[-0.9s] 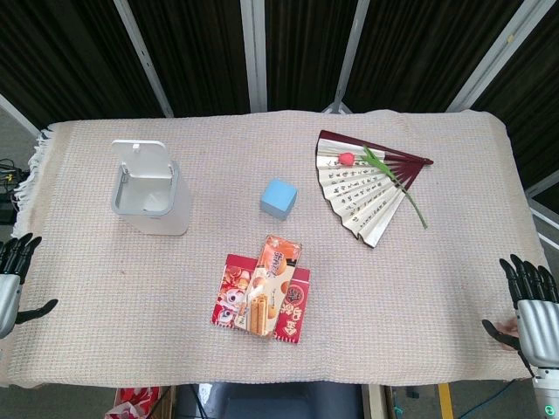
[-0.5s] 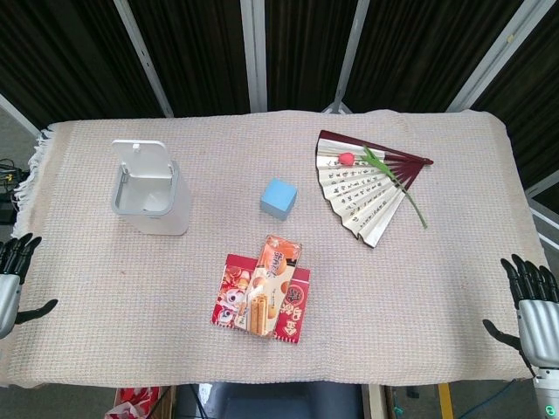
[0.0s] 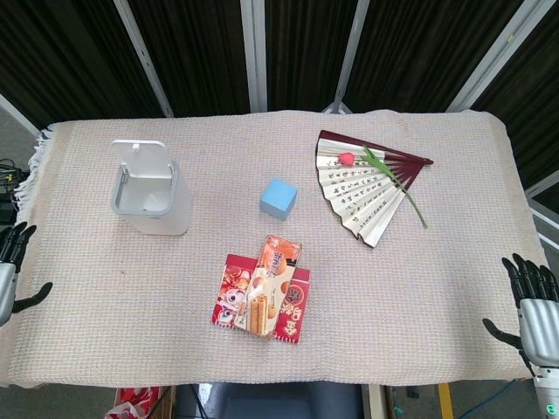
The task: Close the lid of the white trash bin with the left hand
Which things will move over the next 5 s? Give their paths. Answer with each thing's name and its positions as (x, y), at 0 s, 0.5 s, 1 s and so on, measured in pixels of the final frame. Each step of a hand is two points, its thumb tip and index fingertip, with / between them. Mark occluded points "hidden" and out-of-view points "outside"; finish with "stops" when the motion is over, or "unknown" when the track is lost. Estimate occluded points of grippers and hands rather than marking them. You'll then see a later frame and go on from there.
white trash bin lid: (144, 159) (144, 159) (144, 159) (144, 159) (143, 161) (144, 170) (145, 184) stops
left robot hand: (52, 284)/(36, 226) (56, 203)/(59, 157) (94, 171)/(107, 134) (132, 156)/(141, 123) (131, 155)/(142, 141) (129, 176)/(142, 165) (127, 201)/(142, 191) (124, 209)/(140, 198) (126, 209)/(141, 199) (129, 206)/(143, 187) (130, 201)/(143, 168)

